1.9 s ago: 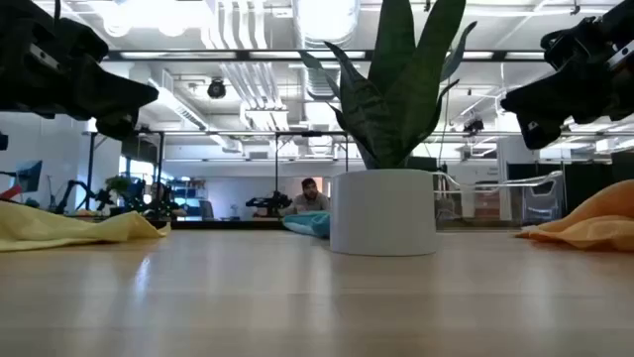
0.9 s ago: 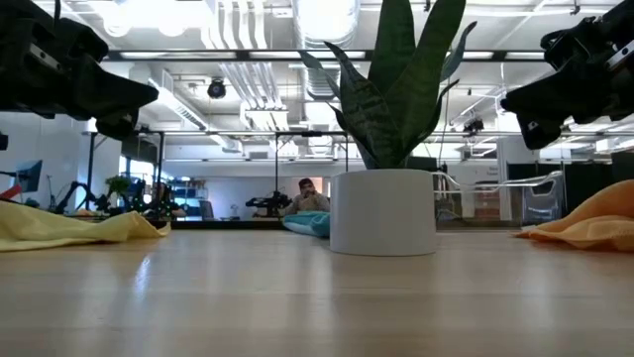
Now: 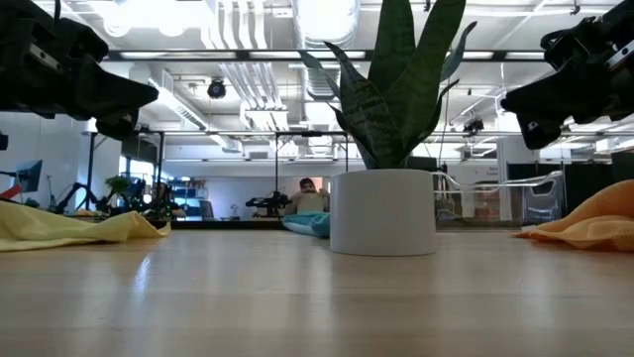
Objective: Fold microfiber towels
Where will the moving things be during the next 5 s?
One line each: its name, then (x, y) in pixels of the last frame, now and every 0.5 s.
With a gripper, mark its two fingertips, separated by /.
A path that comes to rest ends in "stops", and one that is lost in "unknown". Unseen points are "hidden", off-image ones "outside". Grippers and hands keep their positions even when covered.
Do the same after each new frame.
blue microfiber towel: (325, 224) (325, 224) (325, 224) (325, 224) (325, 224) (325, 224) (325, 224) (325, 224) (325, 224) (312, 224) (291, 225)
plant in white pot: (388, 151) (388, 151) (388, 151) (388, 151) (388, 151) (388, 151) (388, 151) (388, 151) (388, 151) (398, 151) (415, 153)
robot's left gripper: (157, 113)/(157, 112) (157, 113)/(157, 112) (158, 108)/(158, 108) (163, 58)/(163, 58) (192, 83)/(192, 82) (217, 125)/(218, 121) (208, 124)/(209, 121) (208, 122)/(209, 118) (209, 129)/(209, 126) (197, 140)/(197, 137) (187, 159)/(189, 158)
robot's right gripper: (505, 114)/(501, 118) (505, 115)/(501, 118) (505, 116)/(501, 119) (471, 69)/(469, 72) (339, 58)/(342, 61) (295, 137)/(306, 139) (284, 162)/(299, 166) (307, 215)/(323, 215) (336, 244)/(340, 237) (304, 174)/(304, 174) (254, 181)/(254, 180)

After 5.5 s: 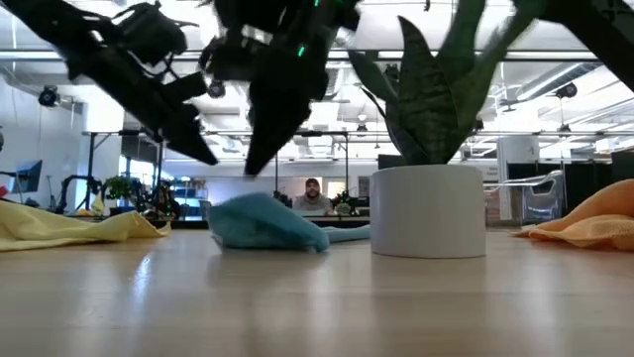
blue microfiber towel: (269, 225) (270, 226) (260, 227) (254, 228) (257, 228) (272, 226) stops
robot's left gripper: (214, 163)/(218, 164) (278, 201)/(280, 203) (200, 236)/(202, 241) (191, 191)/(196, 193) (158, 241)/(163, 245) (156, 241)/(161, 245) (179, 183)/(178, 182) (151, 216)/(153, 216) (156, 223)/(159, 223) (162, 232)/(166, 233) (169, 216)/(169, 216)
robot's right gripper: (253, 179)/(253, 180) (296, 201)/(301, 197) (329, 241)/(328, 232) (274, 169)/(282, 167) (243, 232)/(251, 227) (330, 188)/(336, 179) (306, 153)/(307, 152) (302, 165)/(306, 163) (311, 171)/(314, 168) stops

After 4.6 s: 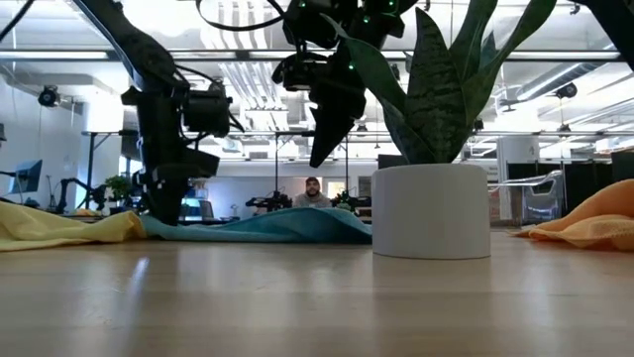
blue microfiber towel: (277, 228) (267, 225) (242, 216) (237, 213) (236, 215) (239, 217) (242, 213) (252, 211) (257, 215) (260, 226) (250, 220)
robot's left gripper: (166, 233)/(170, 234) (171, 203)/(172, 203) (171, 170)/(171, 170) (183, 163)/(183, 163) (170, 172)/(170, 172) (161, 180)/(161, 180) (165, 165)/(165, 165) (149, 159)/(149, 159) (168, 174)/(168, 174) (178, 201)/(178, 201) (176, 183)/(176, 183)
robot's right gripper: (313, 173)/(316, 170) (314, 171)/(317, 167) (306, 161)/(312, 163) (285, 195)/(294, 194) (278, 217)/(284, 211) (266, 249)/(271, 239) (310, 230)/(310, 230) (360, 176)/(360, 176) (353, 196)/(353, 196) (344, 221)/(344, 221) (349, 218)/(349, 218)

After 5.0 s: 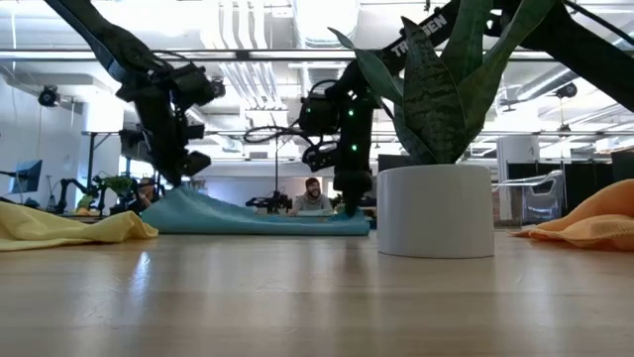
blue microfiber towel: (250, 219) (259, 226) (256, 226) (252, 227) (248, 227) (241, 227) (235, 227) (228, 227) (229, 228) (232, 226) (258, 227)
robot's left gripper: (175, 184)/(175, 184) (173, 197)/(173, 197) (179, 213)/(181, 213) (169, 227)/(176, 230) (159, 197)/(164, 201) (142, 229)/(146, 236) (162, 199)/(167, 202) (151, 165)/(156, 168) (161, 147)/(164, 146) (162, 166)/(164, 166) (186, 198)/(182, 200)
robot's right gripper: (350, 219)/(350, 219) (344, 219)/(344, 219) (350, 215)/(352, 210) (301, 197)/(309, 195) (298, 203)/(305, 204) (299, 239)/(310, 237) (317, 192)/(324, 187) (200, 181)/(213, 183) (165, 234)/(177, 217) (176, 232)/(178, 230) (288, 241)/(288, 240)

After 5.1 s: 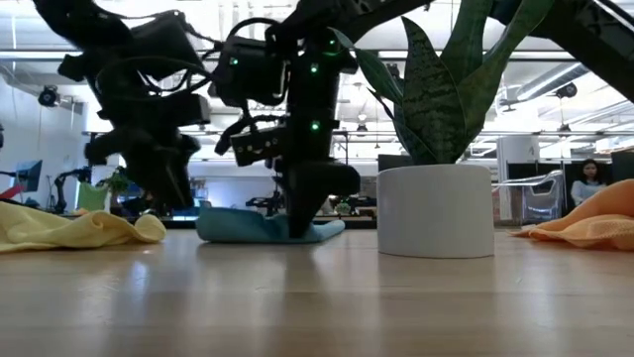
blue microfiber towel: (266, 227) (276, 227) (286, 221) (289, 222) (284, 218) (273, 209) (263, 200) (257, 206) (252, 216) (248, 223) (248, 225)
plant in white pot: (439, 154) (439, 154) (447, 153) (447, 153) (447, 153) (447, 153) (447, 153) (436, 153) (421, 153) (410, 154) (410, 154)
robot's left gripper: (191, 207)/(183, 211) (220, 209)/(212, 212) (236, 238)/(226, 248) (242, 204)/(227, 204) (238, 223)/(229, 228) (245, 244)/(242, 248) (209, 188)/(208, 188) (176, 134)/(176, 134) (207, 174)/(207, 174) (223, 213)/(223, 213) (232, 208)/(232, 208)
robot's right gripper: (295, 242)/(295, 242) (308, 231)/(308, 231) (312, 212)/(312, 212) (315, 220)/(315, 220) (318, 221)/(318, 221) (316, 220)/(316, 220) (304, 203)/(304, 203) (262, 154)/(262, 154) (280, 179)/(280, 179) (289, 208)/(289, 208) (284, 208)/(287, 205)

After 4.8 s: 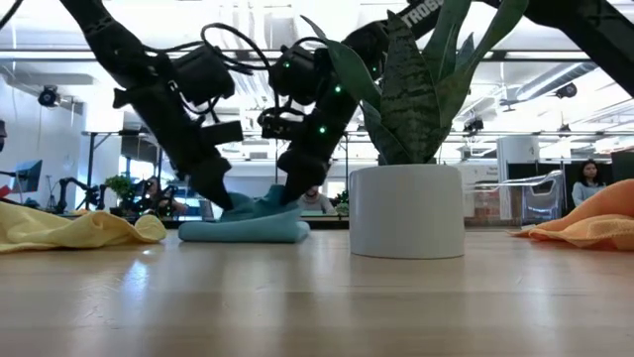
blue microfiber towel: (249, 223) (248, 228) (248, 228) (218, 229) (200, 230) (202, 231) (201, 230) (204, 227) (217, 223) (222, 223) (218, 227)
yellow microfiber towel: (67, 230) (67, 230) (67, 230) (59, 230) (54, 230) (54, 230) (52, 230) (53, 230) stops
robot's left gripper: (229, 208)/(229, 208) (233, 197)/(237, 201) (236, 187)/(242, 185) (197, 260)/(199, 263) (175, 177)/(170, 176) (173, 163)/(170, 157) (173, 182)/(170, 179) (174, 181)/(172, 178) (173, 179)/(171, 175) (172, 190)/(169, 187) (176, 200)/(175, 201)
robot's right gripper: (284, 209)/(284, 208) (290, 201)/(297, 195) (282, 180)/(290, 177) (283, 185)/(291, 185) (233, 210)/(244, 210) (238, 234)/(246, 232) (233, 230)/(237, 229) (237, 230)/(237, 230) (249, 186)/(249, 186) (248, 211)/(249, 211) (244, 184)/(253, 181)

